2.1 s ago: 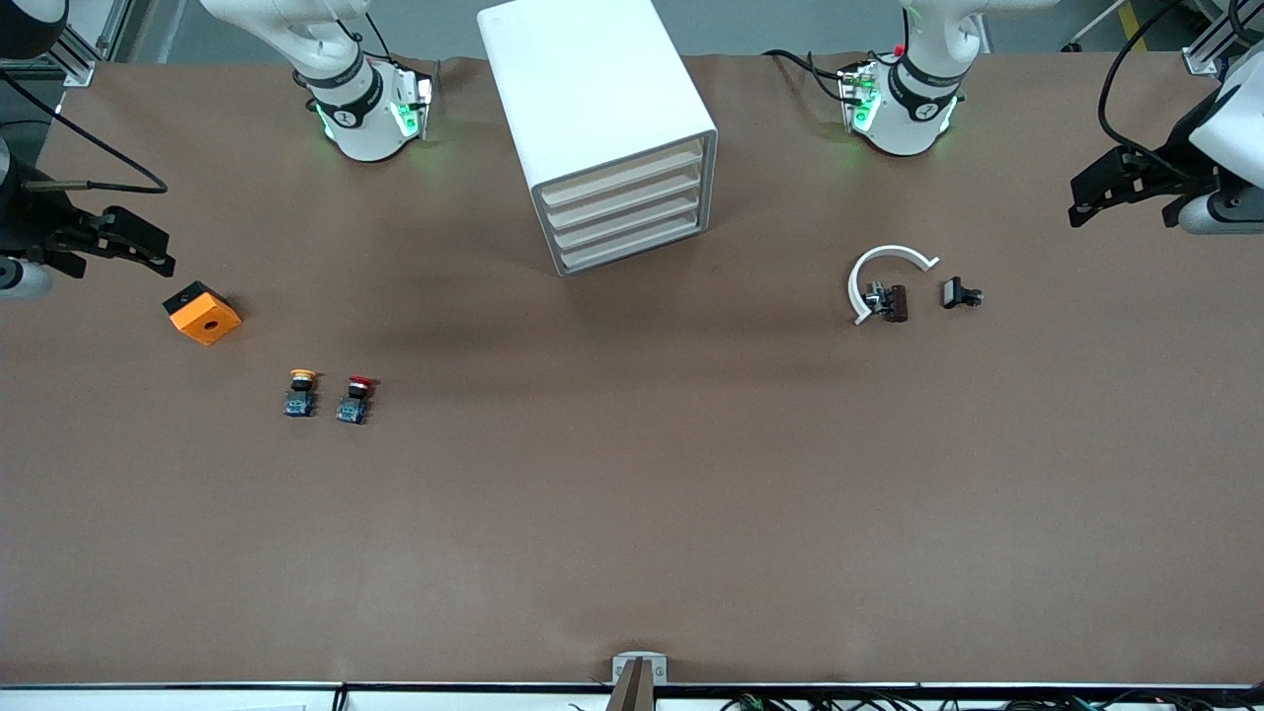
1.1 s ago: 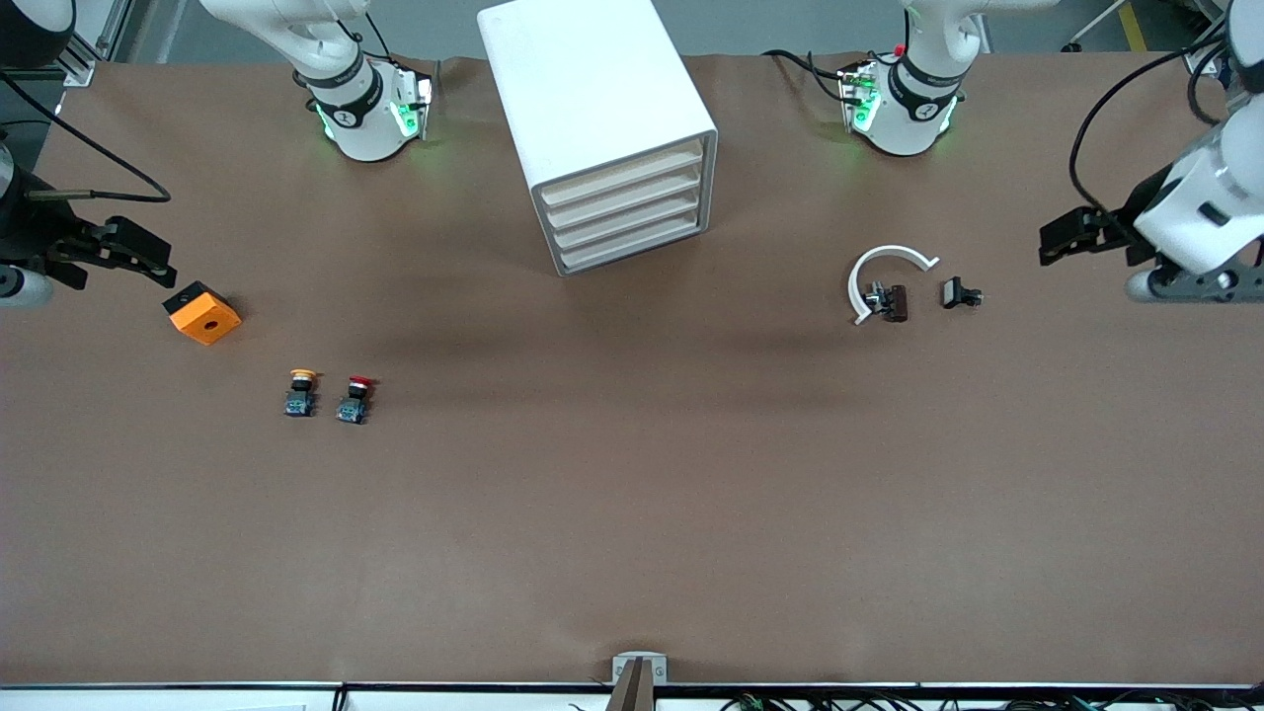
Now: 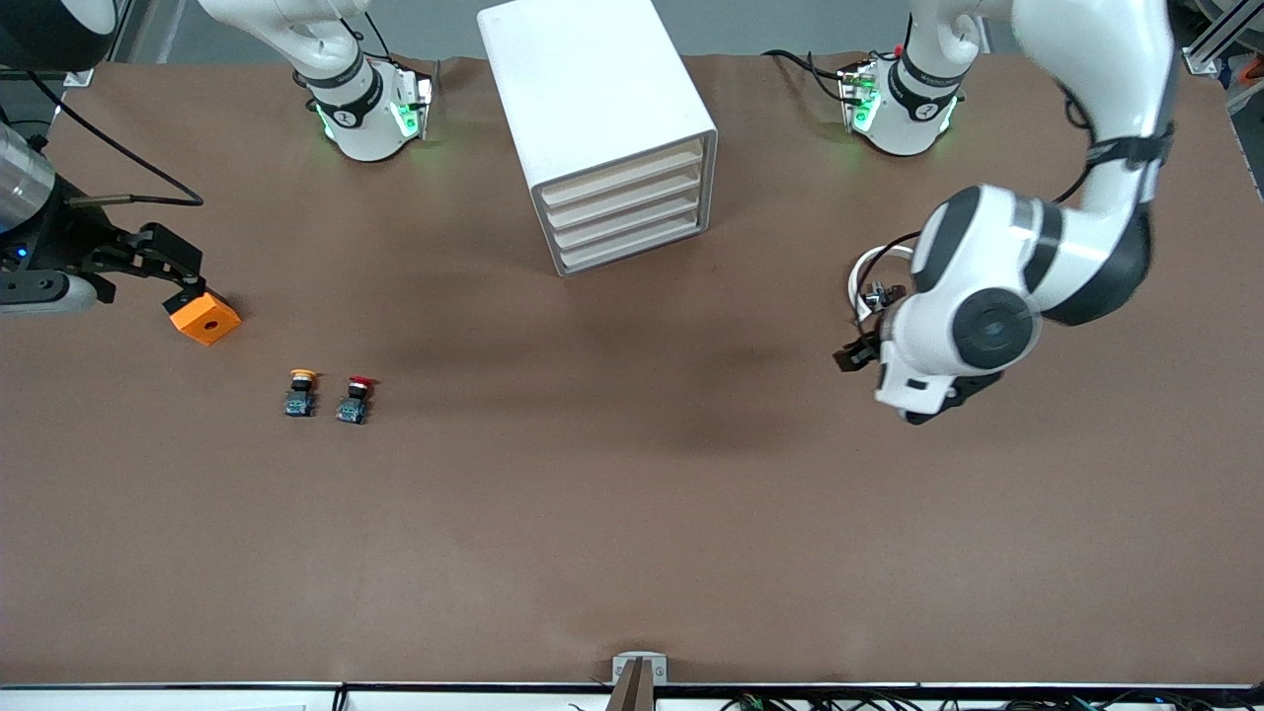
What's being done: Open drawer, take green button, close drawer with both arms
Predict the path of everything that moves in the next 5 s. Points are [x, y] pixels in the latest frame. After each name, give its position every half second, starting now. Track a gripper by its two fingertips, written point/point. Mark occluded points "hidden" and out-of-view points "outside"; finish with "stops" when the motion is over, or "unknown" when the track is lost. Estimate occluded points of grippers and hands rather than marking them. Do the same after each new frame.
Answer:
white drawer: [616, 186] [616, 186] [616, 186] [616, 186] [616, 186] [616, 186] [616, 186] [621, 199] [629, 220] [637, 242] [644, 263]
robot's left gripper: [850, 349]/[902, 317] [779, 356]/[810, 308] [752, 327]/[773, 277] [722, 310]/[739, 262] [686, 287]/[695, 243] [654, 243]/[652, 211] [646, 222]/[644, 201] [638, 210]/[637, 202] [642, 217]/[641, 214] [674, 276]/[673, 273] [677, 313]/[673, 292]
robot's right gripper: [117, 296]/[200, 290] [145, 303]/[228, 294] [188, 314]/[271, 299] [204, 317]/[288, 299] [211, 319]/[294, 301] [212, 319]/[295, 301] [212, 319]/[295, 301] [214, 321]/[297, 303] [208, 321]/[292, 303] [212, 322]/[295, 303] [257, 332]/[336, 311]

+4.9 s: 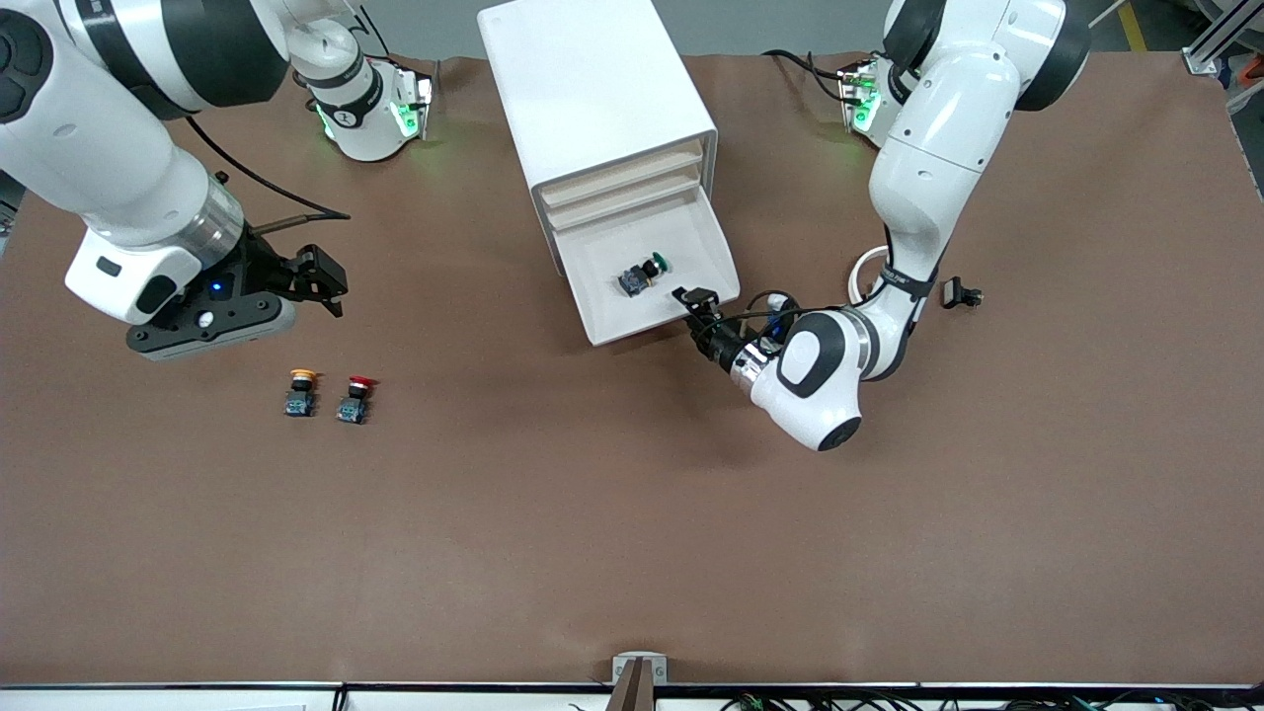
robot's left gripper: [675, 304]/[673, 291] [691, 346]/[684, 306] [766, 399]/[754, 353] [846, 429]/[837, 374] [898, 439]/[885, 378] [936, 434]/[931, 367] [921, 428]/[931, 361] [907, 417]/[932, 356] [884, 409]/[916, 353] [860, 414]/[894, 362] [835, 410]/[872, 363]
robot's right gripper: [256, 331]/[335, 310] [274, 327]/[352, 304] [359, 302]/[433, 277] [478, 251]/[548, 261] [580, 248]/[633, 277] [595, 262]/[642, 295] [599, 262]/[640, 298] [601, 265]/[640, 301] [613, 259]/[652, 294] [618, 261]/[653, 293] [629, 272]/[646, 287]

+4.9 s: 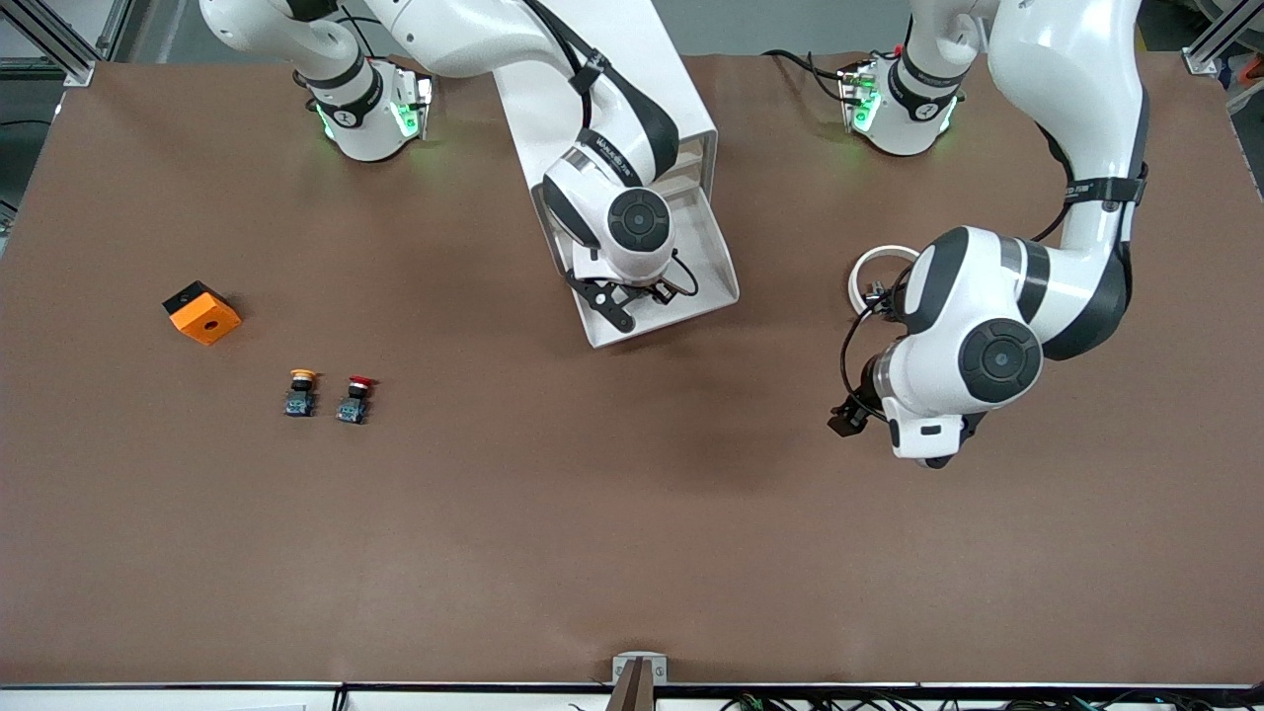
white drawer: [644, 265] [644, 265] [644, 265] [644, 264] [641, 255] [636, 242] [624, 208] [618, 192] stops
green push button: hidden hidden [527, 298] [460, 325] [425, 374] [395, 416] [401, 412] stops
robot's left gripper: [839, 412]/[876, 365] [818, 411]/[855, 366] [741, 415]/[786, 382] [700, 394]/[747, 368] [673, 346]/[720, 326] [657, 305]/[703, 287] [632, 270]/[678, 251] [612, 245]/[656, 224] [612, 255]/[654, 229] [705, 358]/[743, 320] [859, 425]/[896, 376]
robot's right gripper: [626, 270]/[647, 288] [627, 276]/[644, 292] [571, 283]/[592, 298] [431, 337]/[458, 342] [388, 392]/[415, 393] [380, 425]/[404, 426] [383, 419]/[406, 421] [391, 415]/[415, 417] [356, 398]/[410, 404] [314, 358]/[375, 362] [227, 321]/[294, 320]

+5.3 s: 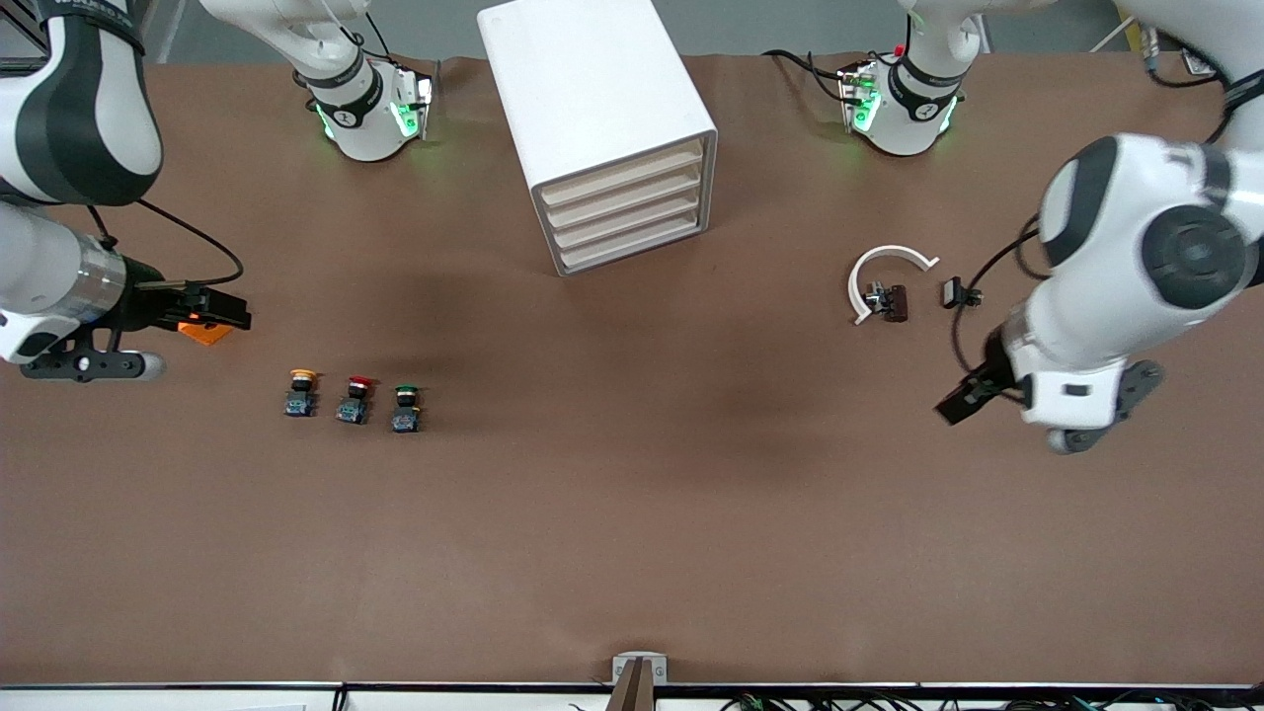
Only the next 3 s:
robot's left gripper: [944, 409]/[991, 363] [1049, 340]/[1115, 303] [1111, 257]/[1193, 236] [1113, 202]/[1197, 194] [1082, 185]/[1165, 181] [1085, 207]/[1169, 202] [1078, 209]/[1162, 205]
robot's right gripper: [180, 323]/[247, 322] [121, 310]/[195, 309] [81, 292]/[162, 289] [82, 293]/[163, 289] [80, 293]/[161, 289] [88, 282]/[173, 273] [127, 260]/[212, 247]

